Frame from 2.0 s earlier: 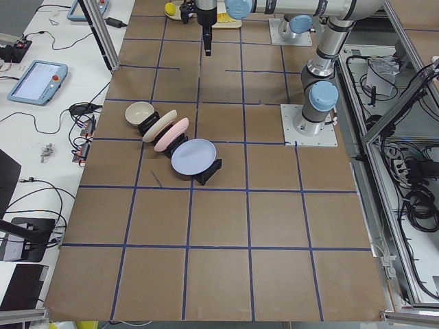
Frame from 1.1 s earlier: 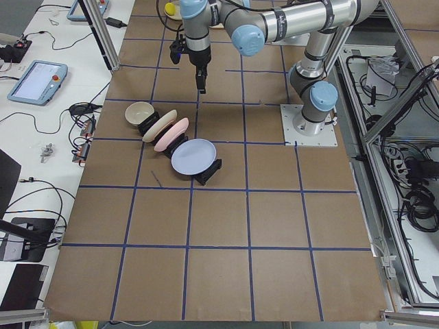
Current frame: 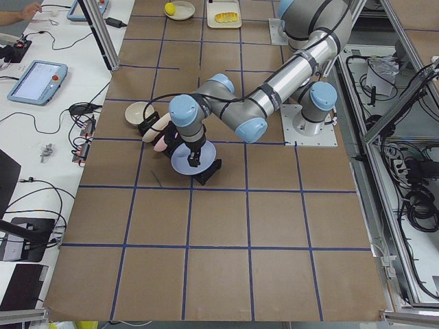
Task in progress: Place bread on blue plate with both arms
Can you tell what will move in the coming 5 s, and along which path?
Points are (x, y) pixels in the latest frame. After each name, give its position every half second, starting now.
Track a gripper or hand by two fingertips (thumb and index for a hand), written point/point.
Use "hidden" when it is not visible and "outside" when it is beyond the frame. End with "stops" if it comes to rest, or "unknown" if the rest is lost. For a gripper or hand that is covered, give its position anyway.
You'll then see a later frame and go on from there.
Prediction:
blue plate: (193, 156) (193, 156) (193, 156) (193, 156) (193, 155) (194, 152) (199, 143) (203, 128) (202, 97) (202, 66) (198, 66)
human hand: (38, 12)/(42, 10) (47, 20)/(52, 14) (49, 21)/(54, 16) stops
robot's left gripper: (198, 164)/(203, 144) (192, 177)/(196, 158) (184, 183)/(189, 163) (184, 180)/(187, 166) (185, 174)/(186, 170) (186, 167)/(187, 166) (194, 158)/(194, 157) (208, 138)/(208, 138) (208, 107)/(208, 106) (199, 81)/(199, 80) (191, 73)/(191, 72)
robot's right gripper: (212, 3)/outside (223, 12)/(220, 5) (228, 17)/(224, 11) (228, 19)/(224, 13) (227, 20)/(224, 14) (227, 17)/(223, 11) (226, 15)/(223, 9) (229, 18)/(226, 12) (230, 19)/(227, 14) (228, 16)/(228, 15) outside

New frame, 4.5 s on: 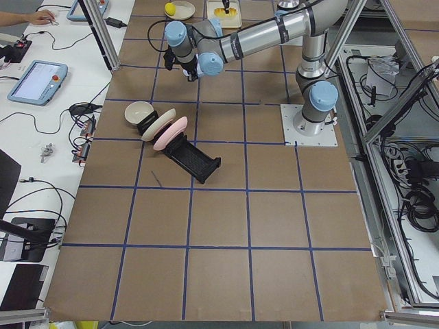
yellow bread: (225, 12) hidden hidden hidden (214, 28) (205, 48) (200, 59) (197, 63) stops
robot's left gripper: (199, 80)/(199, 80) (191, 73)/(191, 72) (188, 74)/(188, 73) (185, 79)/(186, 68) (192, 82)/(192, 66) (201, 73)/(201, 59) (203, 64)/(205, 50) (202, 61)/(204, 47) stops
robot's right gripper: (228, 16)/(228, 14) outside outside (217, 4)/(217, 4) (216, 28)/(216, 27) (208, 52)/(208, 51) (200, 62)/(200, 62) (200, 65)/(200, 63) (198, 64)/(200, 57) (181, 37)/(183, 28) (182, 10)/(184, 0)

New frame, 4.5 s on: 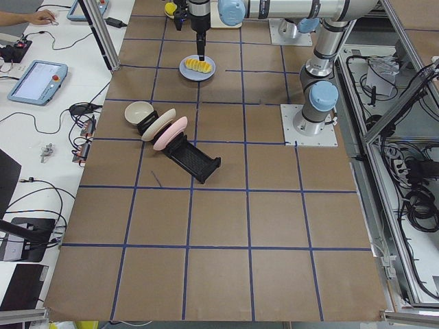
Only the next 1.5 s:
robot's right gripper: (181, 36)/(183, 27) (182, 9)/outside outside outside

